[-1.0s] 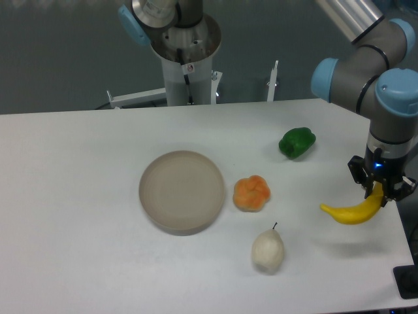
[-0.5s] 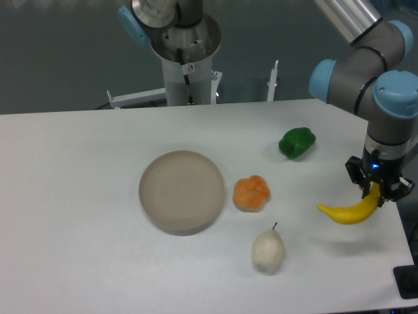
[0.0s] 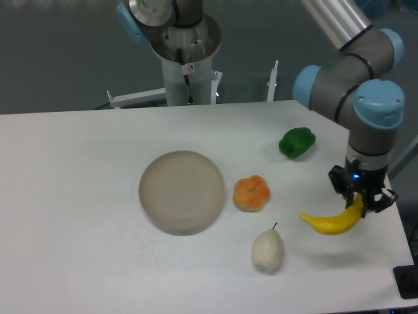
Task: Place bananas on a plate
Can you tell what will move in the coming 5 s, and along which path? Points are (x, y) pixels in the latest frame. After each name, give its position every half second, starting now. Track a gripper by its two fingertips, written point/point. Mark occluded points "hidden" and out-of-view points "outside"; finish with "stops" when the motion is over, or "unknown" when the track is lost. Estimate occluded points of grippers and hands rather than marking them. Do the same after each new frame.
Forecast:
yellow banana: (347, 211) (310, 205) (236, 188) (201, 198) (192, 200) stops
gripper: (362, 216)/(349, 209) (332, 202)/(317, 197) (253, 181)/(241, 177) (212, 189)/(200, 185) (204, 192)/(193, 189) (203, 195)/(191, 191) (202, 194)/(191, 190) (201, 194)/(190, 190) (207, 198)/(186, 190) (251, 197)/(215, 189) (323, 190)/(287, 176)

